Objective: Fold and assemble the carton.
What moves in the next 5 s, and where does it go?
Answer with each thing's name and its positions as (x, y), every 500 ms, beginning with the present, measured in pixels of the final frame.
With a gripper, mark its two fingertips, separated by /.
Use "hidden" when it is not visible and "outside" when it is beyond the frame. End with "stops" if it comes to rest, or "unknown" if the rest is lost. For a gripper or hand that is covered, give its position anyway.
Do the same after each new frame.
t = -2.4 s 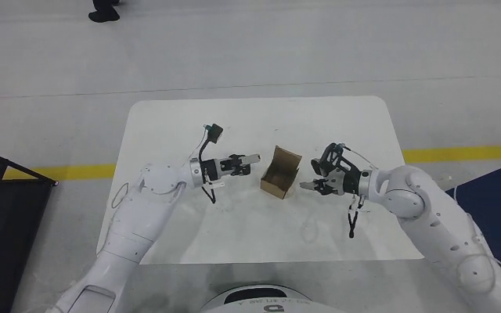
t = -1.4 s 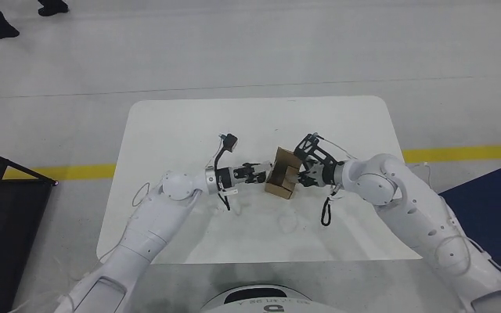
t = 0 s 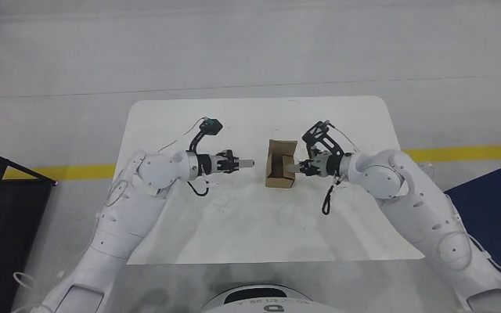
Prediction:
small brown cardboard carton: (281, 165) (281, 165) (280, 166) (282, 165) (279, 168) (273, 171) (268, 171) stops
robot's left gripper: (231, 158)/(254, 164) (245, 159)/(268, 165) (261, 163)/(270, 166) (266, 159)/(270, 160) (223, 157)/(257, 162) (214, 141)/(248, 140) (224, 141)/(258, 146) (233, 152)/(266, 161) (236, 156)/(268, 169) (236, 157)/(268, 170) (236, 159)/(267, 173)
robot's right gripper: (285, 169)/(307, 150) (285, 191)/(295, 170) (285, 194)/(294, 172) (292, 181)/(305, 157) (287, 180)/(303, 146) (281, 188)/(296, 150) (271, 191)/(279, 150) (274, 187)/(285, 148) (282, 183)/(293, 144) (272, 185)/(285, 146) (281, 175)/(297, 139)

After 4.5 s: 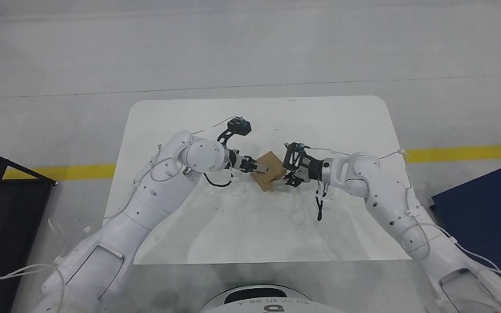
robot's left gripper: (236, 157)/(268, 170) (236, 159)/(267, 173) (235, 159)/(267, 173) (235, 162)/(267, 175) (217, 138)/(250, 144) (207, 156)/(238, 157) stops
robot's right gripper: (272, 185)/(285, 146) (281, 175)/(297, 139) (273, 185)/(286, 146) (283, 172)/(300, 135) (287, 182)/(289, 138) (277, 186)/(265, 148) (276, 180)/(262, 155) (274, 179)/(257, 153) (272, 180)/(255, 154) (276, 179)/(257, 151) (270, 175)/(257, 155)

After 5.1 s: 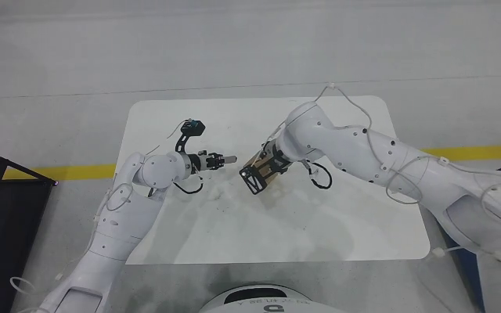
robot's left gripper: (206, 158)/(237, 159) (207, 159)/(239, 161) (214, 158)/(247, 163) (218, 156)/(252, 162) (218, 157)/(251, 163) (217, 156)/(251, 163) (217, 156)/(250, 163) (214, 148)/(249, 155) (206, 143)/(241, 149) (208, 150)/(243, 156) (210, 151)/(246, 158)
robot's right gripper: (270, 173)/(258, 154) (272, 180)/(254, 152) (276, 177)/(259, 152) (266, 168)/(264, 164) (266, 185)/(252, 163) (269, 179)/(259, 161) (263, 170)/(263, 169) (268, 159)/(267, 155) (275, 147)/(275, 147) (273, 169)/(273, 153) (268, 178)/(267, 163)

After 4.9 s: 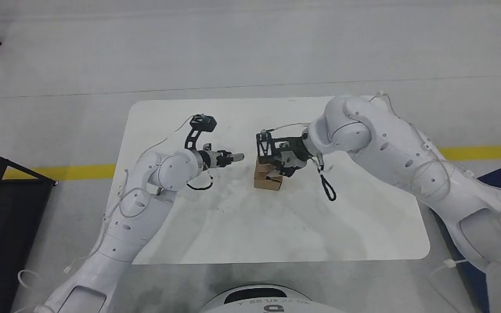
small brown cardboard carton: (268, 173) (268, 173) (269, 167) (270, 165) stops
robot's left gripper: (209, 151)/(245, 157) (215, 160)/(249, 170) (216, 163)/(249, 173) (217, 162)/(250, 173) (216, 162)/(250, 172) (217, 161)/(250, 171) (217, 160)/(250, 170) (217, 160)/(251, 170) (218, 158)/(251, 168) (222, 151)/(256, 161) (229, 152)/(262, 165)
robot's right gripper: (268, 180)/(267, 161) (267, 174)/(266, 159) (266, 170)/(265, 156) (266, 166)/(266, 157) (266, 168)/(266, 156) (265, 165)/(265, 156) (265, 162)/(265, 154) (265, 165)/(265, 155) (266, 177)/(265, 154) (268, 182)/(266, 157) (270, 184)/(268, 158)

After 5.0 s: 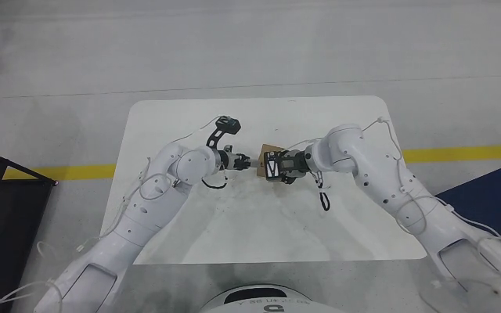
robot's left gripper: (229, 152)/(262, 165) (230, 152)/(263, 165) (229, 153)/(262, 167) (230, 154)/(263, 168) (231, 153)/(264, 166) (212, 135)/(245, 137) (208, 143)/(240, 143) (211, 141)/(243, 141) (217, 141)/(249, 142) (215, 142)/(247, 143) (209, 145)/(243, 148)
robot's right gripper: (270, 184)/(268, 158) (270, 184)/(268, 159) (268, 177)/(266, 155) (269, 163)/(269, 162) (269, 163)/(269, 163) (268, 151)/(268, 151) (266, 155)/(266, 155) (265, 154)/(265, 154) (298, 164)/(299, 163) (291, 167)/(291, 167) (286, 164)/(286, 164)

